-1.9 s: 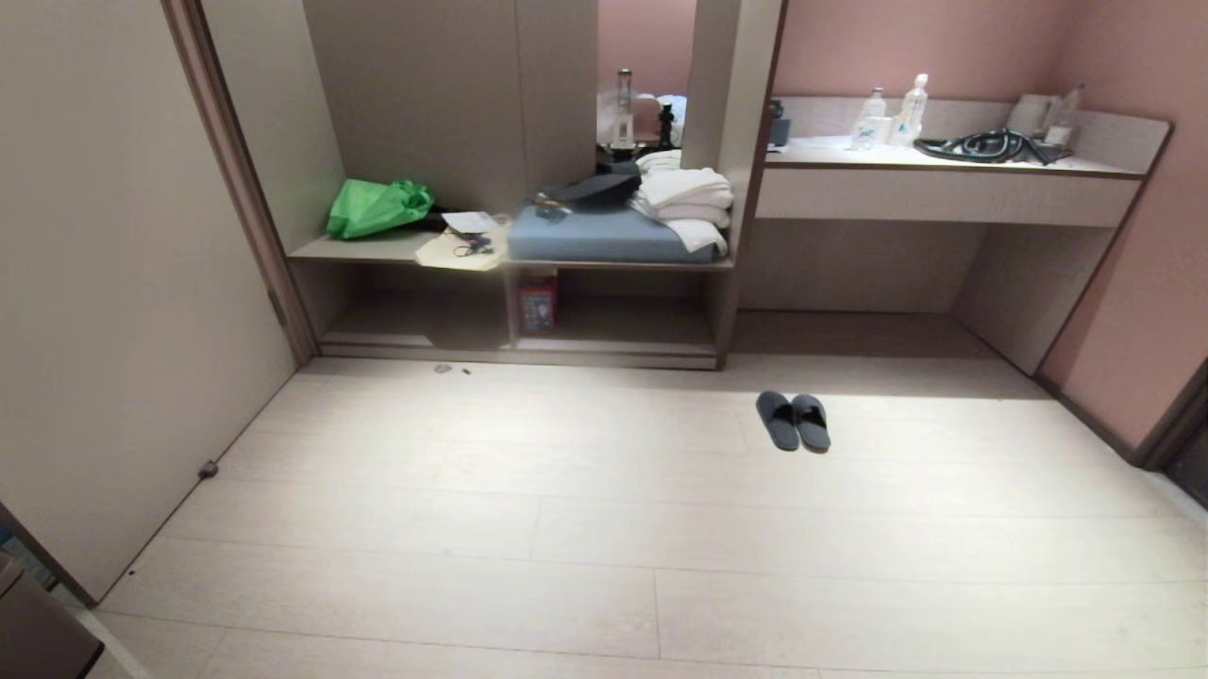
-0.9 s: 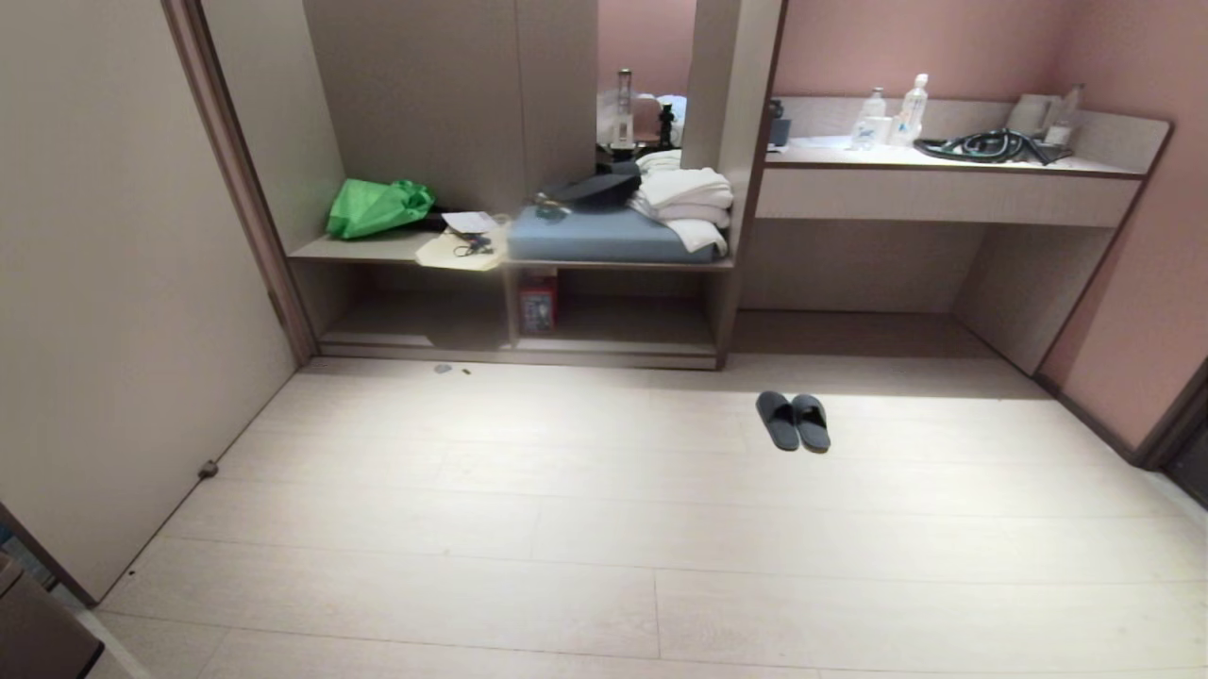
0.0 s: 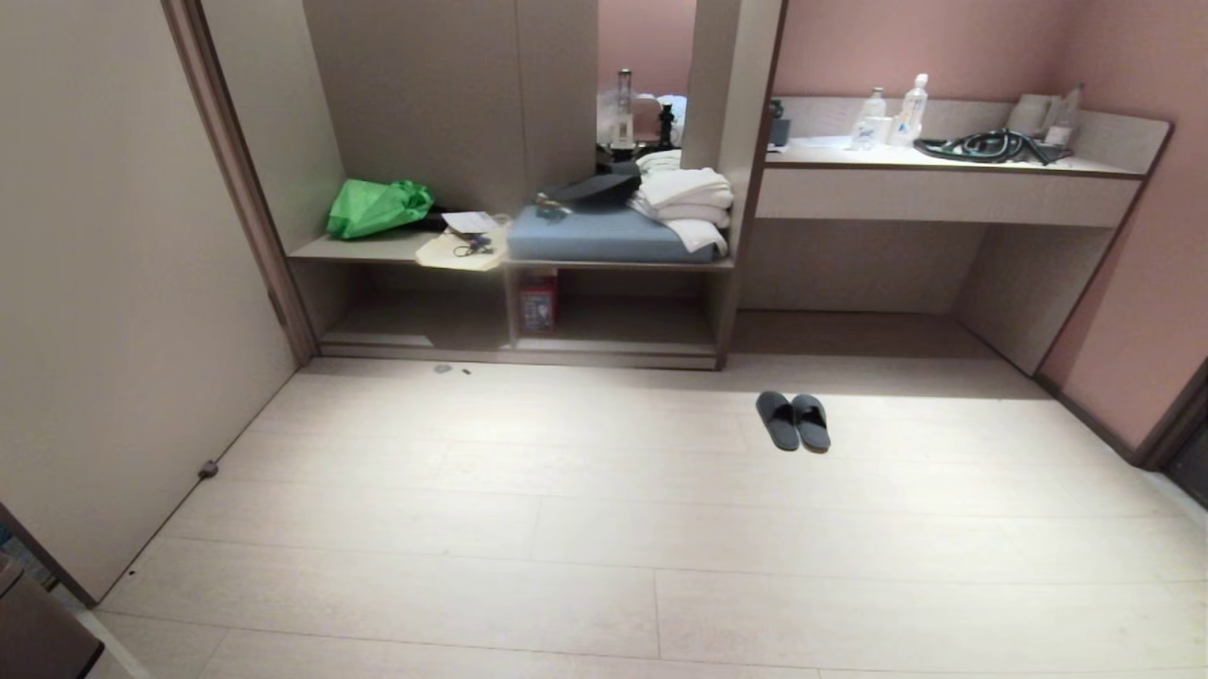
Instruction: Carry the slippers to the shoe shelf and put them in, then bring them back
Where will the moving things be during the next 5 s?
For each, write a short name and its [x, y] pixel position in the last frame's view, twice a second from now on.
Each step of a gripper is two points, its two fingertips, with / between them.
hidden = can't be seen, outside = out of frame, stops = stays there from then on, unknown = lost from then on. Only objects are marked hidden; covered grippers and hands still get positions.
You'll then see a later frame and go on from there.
dark gray slipper: [778, 421] [778, 421] [778, 421] [781, 426] [788, 441] [801, 463] [814, 488] [828, 518] [846, 553] [867, 592] [890, 635]
dark gray slipper: [812, 422] [812, 422] [812, 422] [815, 428] [823, 443] [838, 467] [854, 492] [872, 522] [893, 557] [917, 596] [944, 639]

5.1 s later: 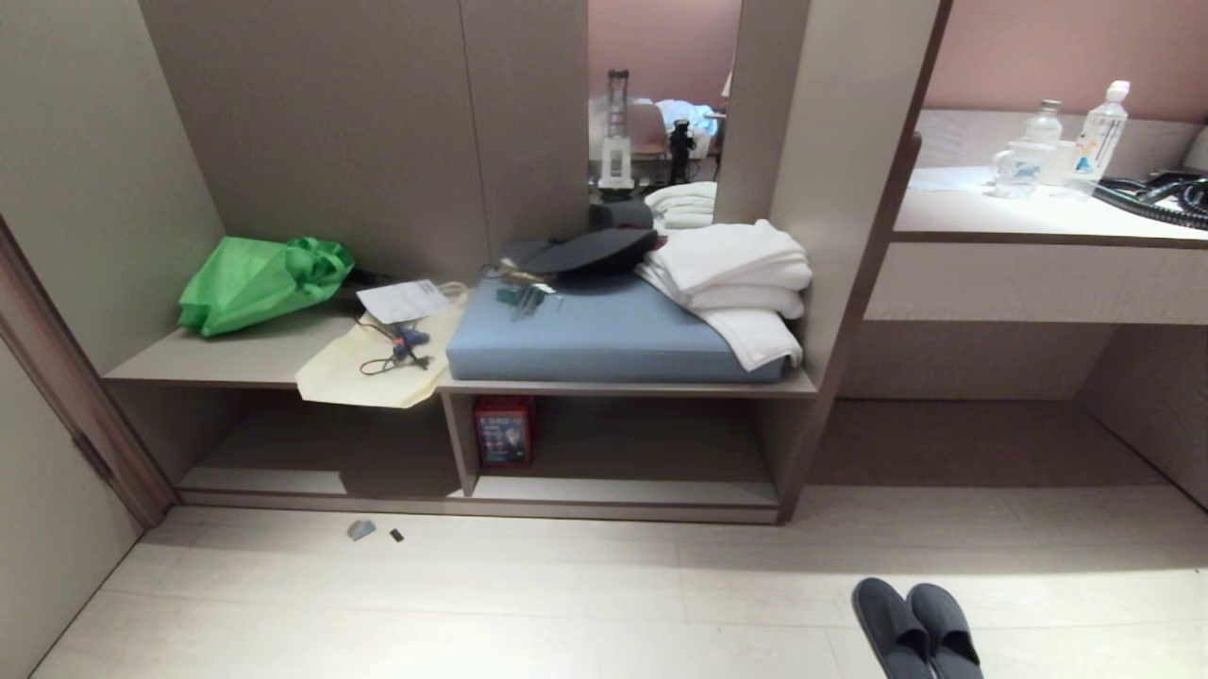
dark gray slipper: [897, 647] [914, 675] [906, 677] [867, 677] [826, 677] [812, 677] [797, 677] [795, 677] [795, 677] [796, 661] [798, 636]
dark gray slipper: [951, 651] [971, 677] [963, 677] [926, 677] [887, 677] [872, 677] [857, 677] [855, 677] [855, 677] [856, 663] [858, 641]

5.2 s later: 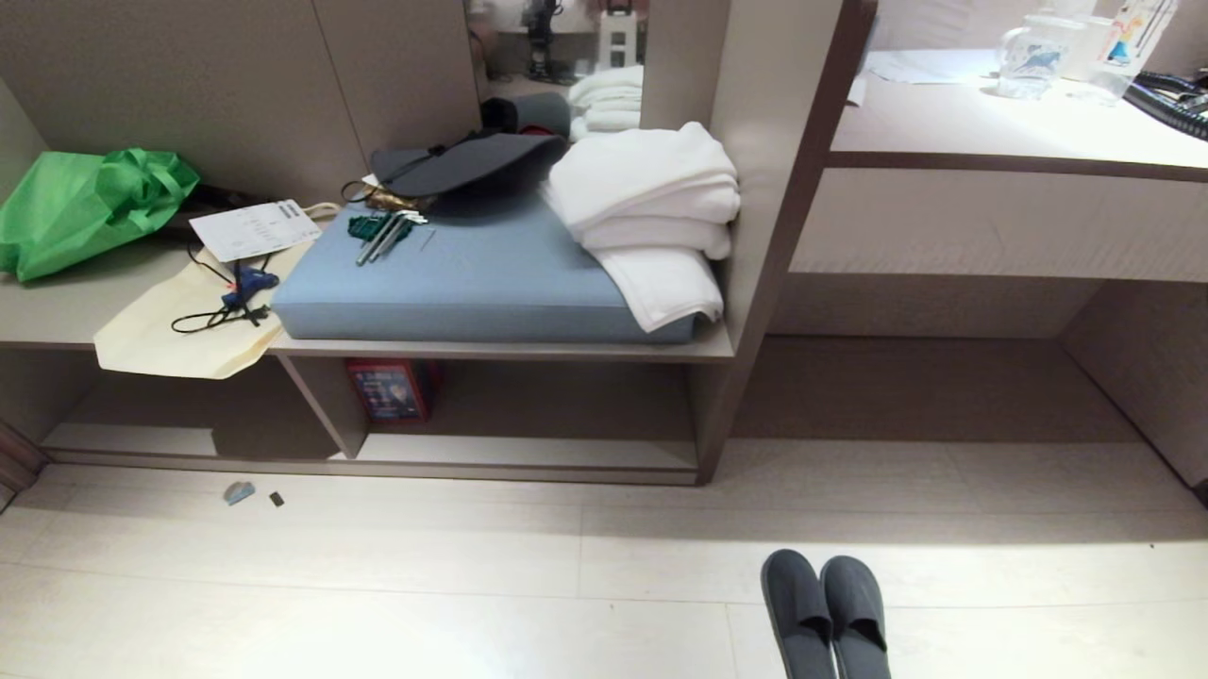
dark gray slipper: [798, 626] [802, 602] [806, 576] [812, 551] [819, 526] [830, 503] [842, 480] [859, 459] [878, 437] [902, 416] [921, 402]
dark gray slipper: [859, 632] [861, 607] [866, 582] [873, 557] [881, 534] [894, 511] [910, 488] [930, 466] [953, 445] [984, 426] [1009, 413]

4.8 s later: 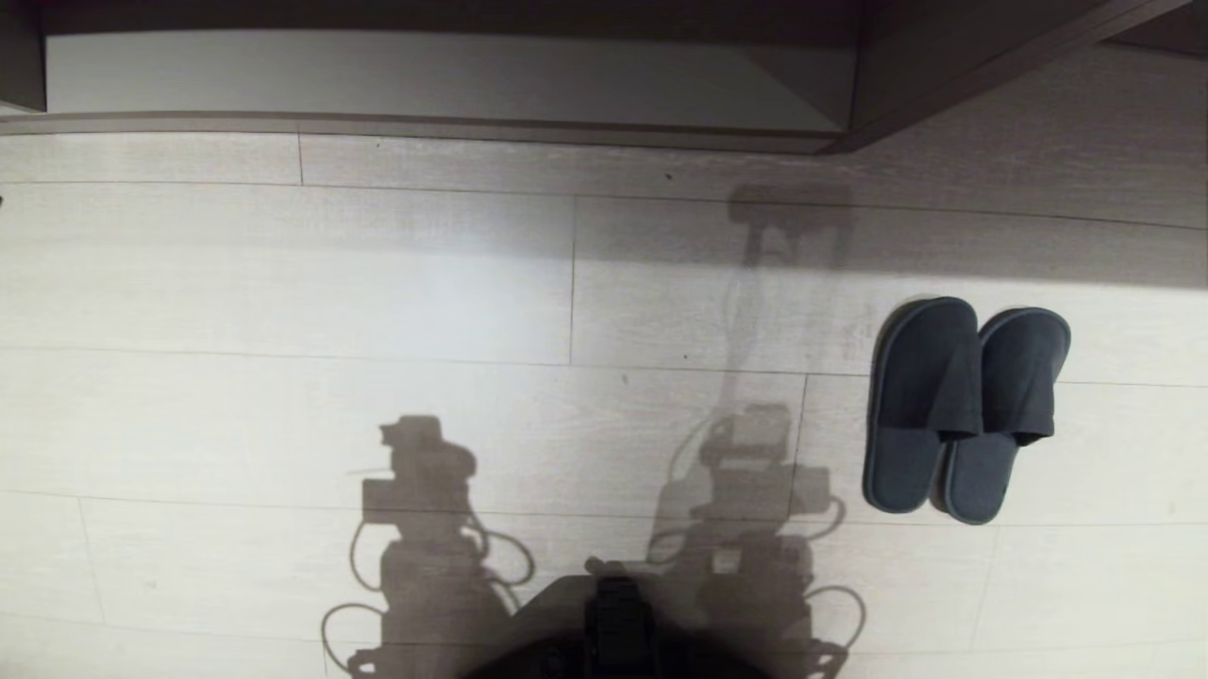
dark gray slipper: [917, 404] [926, 400] [927, 400] [927, 400] [927, 400] [927, 400] [927, 400] [925, 397] [921, 382] [927, 359] [936, 335]
dark gray slipper: [1006, 415] [1013, 410] [1014, 409] [1014, 409] [1014, 409] [1014, 409] [1014, 409] [1013, 403] [1015, 380] [1025, 352] [1032, 330]
robot's right gripper: outside outside outside [1068, 492]/[1071, 492] [997, 489]/[1043, 485] [961, 500]/[1032, 488] [955, 471]/[1034, 458] [917, 423]/[993, 409] [919, 405]/[1000, 383] [934, 372]/[1023, 354] [936, 335]/[1027, 321]

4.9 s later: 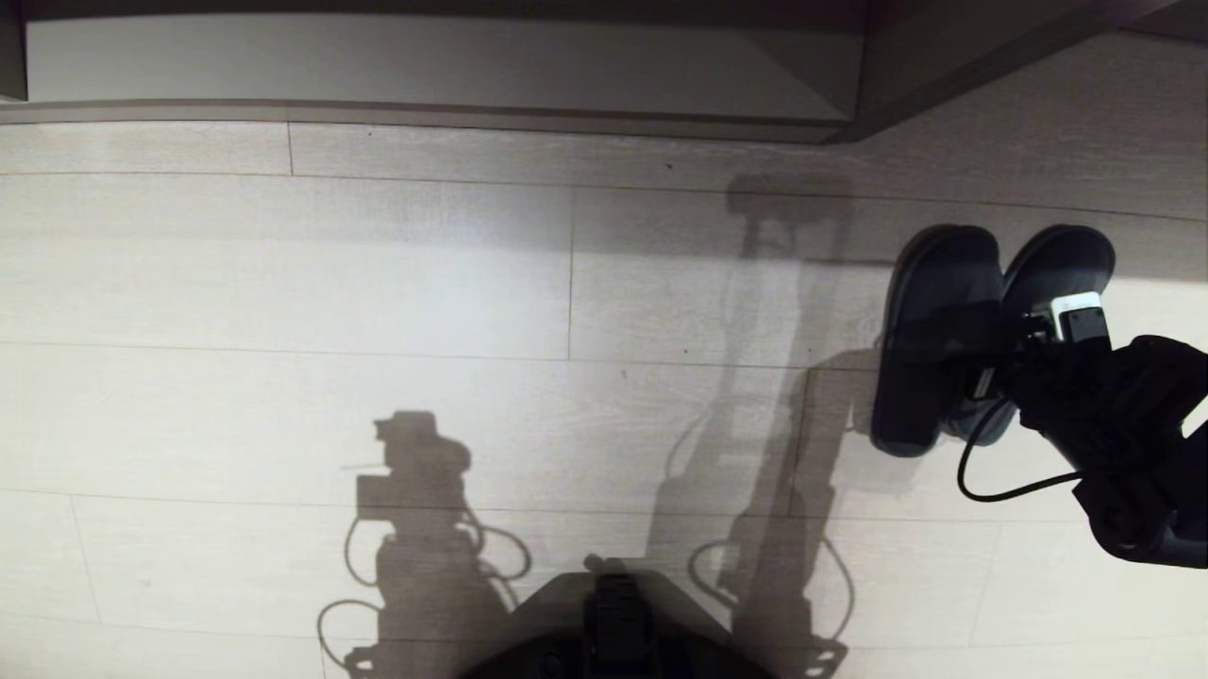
dark gray slipper: [934, 339] [944, 309] [952, 300] [974, 277] [1025, 275] [1092, 336] [1161, 453] hidden hidden hidden [1206, 677]
dark gray slipper: [1032, 334] [1034, 307] [1049, 297] [1037, 275] [1078, 272] [1134, 316] [1206, 415] hidden hidden hidden hidden
robot's right gripper: [936, 339]/[1026, 325] [950, 316]/[1001, 307] [958, 315]/[990, 310] [1008, 278]/[1011, 278] [1054, 274]/[1057, 273] [1106, 327]/[1109, 326] [1184, 414]/[1187, 412] outside outside outside outside

